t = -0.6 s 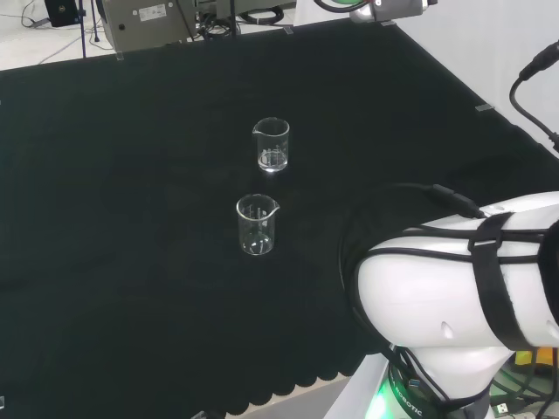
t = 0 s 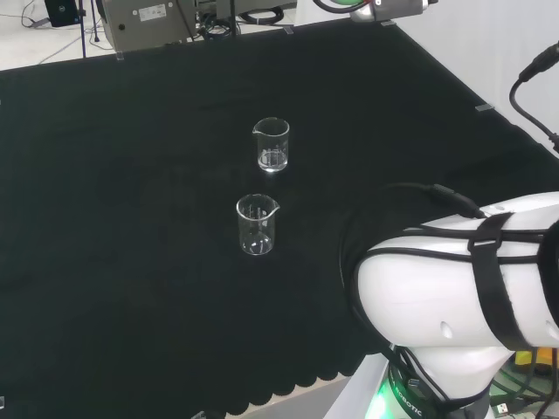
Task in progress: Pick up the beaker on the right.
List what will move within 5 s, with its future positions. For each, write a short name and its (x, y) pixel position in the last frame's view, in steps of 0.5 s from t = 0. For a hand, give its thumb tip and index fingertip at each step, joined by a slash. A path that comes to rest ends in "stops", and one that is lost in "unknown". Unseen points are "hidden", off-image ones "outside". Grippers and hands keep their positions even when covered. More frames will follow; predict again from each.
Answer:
robot hand: outside outside outside (290, 37)/(300, 7) (292, 66)/(297, 26) (287, 93)/(291, 52) (285, 112)/(285, 72) (284, 129)/(281, 90) (282, 144)/(275, 105) (275, 149)/(268, 109) (269, 152)/(264, 111)

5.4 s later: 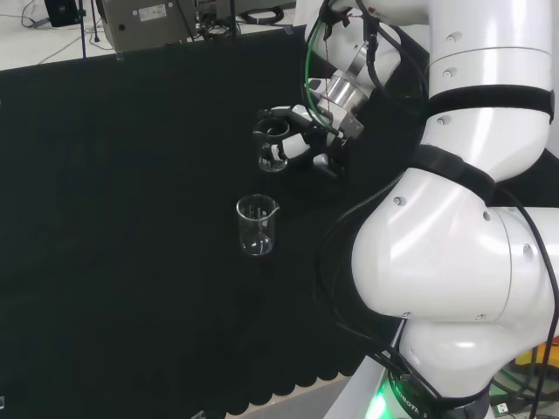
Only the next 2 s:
glass beaker with liquid: (272, 145) (272, 145) (273, 143) (271, 144) (269, 134)
robot hand: (265, 154)/(259, 115) (263, 150)/(259, 115) (264, 153)/(261, 120) (260, 155)/(260, 127) (253, 142)/(259, 118)

